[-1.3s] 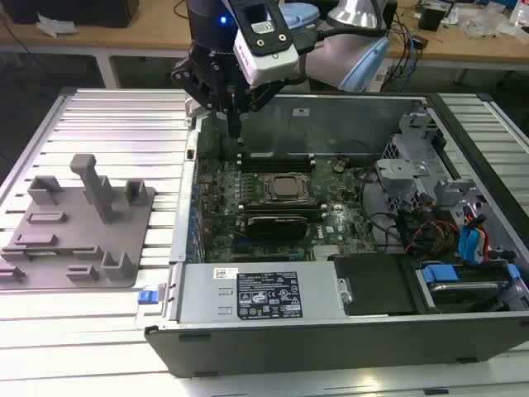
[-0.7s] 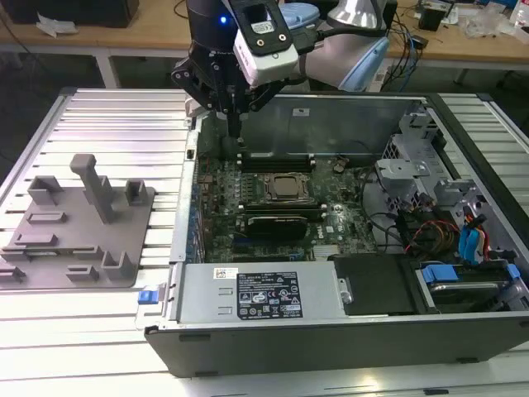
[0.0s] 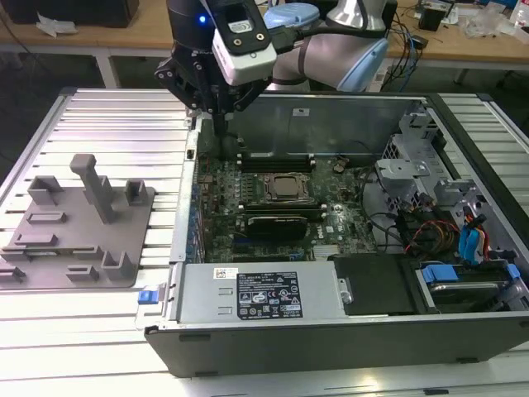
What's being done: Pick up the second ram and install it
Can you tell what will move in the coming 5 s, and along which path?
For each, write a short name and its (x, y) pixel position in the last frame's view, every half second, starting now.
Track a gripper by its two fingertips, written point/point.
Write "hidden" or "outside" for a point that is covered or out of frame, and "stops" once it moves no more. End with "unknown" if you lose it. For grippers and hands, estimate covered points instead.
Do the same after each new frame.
gripper: (221, 149)/(221, 149) (204, 149)/(204, 149) (188, 149)/(188, 149) (166, 149)/(166, 149) (144, 149)/(144, 149) (124, 149)/(124, 149) (112, 149)/(112, 149) (99, 151)/(99, 151) (89, 157)/(89, 157) (79, 161)/(79, 161) (69, 164)/(69, 164)

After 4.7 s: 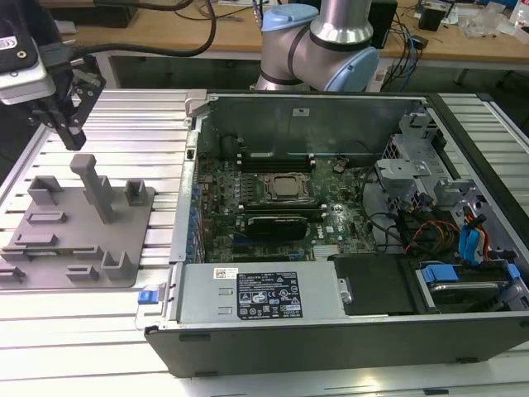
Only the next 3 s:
gripper: (75, 163)/(75, 163) (65, 165)/(65, 165) (55, 167)/(55, 167) (47, 171)/(47, 171) (38, 176)/(38, 176) (31, 181)/(31, 181) (24, 187)/(24, 187)

